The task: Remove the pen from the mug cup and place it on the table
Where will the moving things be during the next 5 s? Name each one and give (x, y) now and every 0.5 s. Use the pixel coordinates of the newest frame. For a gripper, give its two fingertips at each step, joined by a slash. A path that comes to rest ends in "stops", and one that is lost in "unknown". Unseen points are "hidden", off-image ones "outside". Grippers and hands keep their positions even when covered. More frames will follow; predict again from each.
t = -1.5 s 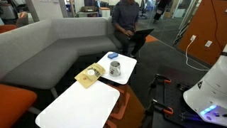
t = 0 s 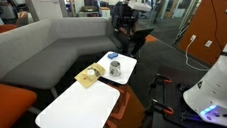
green and black pen: (115, 68) (115, 68) (115, 68) (115, 68) (115, 68) (115, 68) (115, 68) (115, 68) (115, 68) (115, 68) (110, 67)
gripper: (128, 34)/(118, 35) (118, 45)/(108, 45) (119, 54)/(109, 54) (118, 55)/(108, 56) (120, 58)/(110, 58) (119, 62)/(112, 62) (117, 65)/(112, 65) (118, 66)/(113, 67) (117, 68)/(115, 68) (116, 67)/(115, 67) (116, 62)/(114, 62)

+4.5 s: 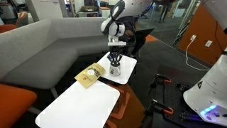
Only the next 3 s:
green and black pen: (115, 68) (110, 67) (105, 67) (101, 72) (98, 80) (96, 88) (97, 96)
gripper: (116, 67)/(115, 67) (115, 62)/(114, 62) (111, 63)/(109, 63) (103, 73)/(102, 74) (100, 76)/(100, 78) (102, 86)/(102, 87) (101, 88)/(102, 92)

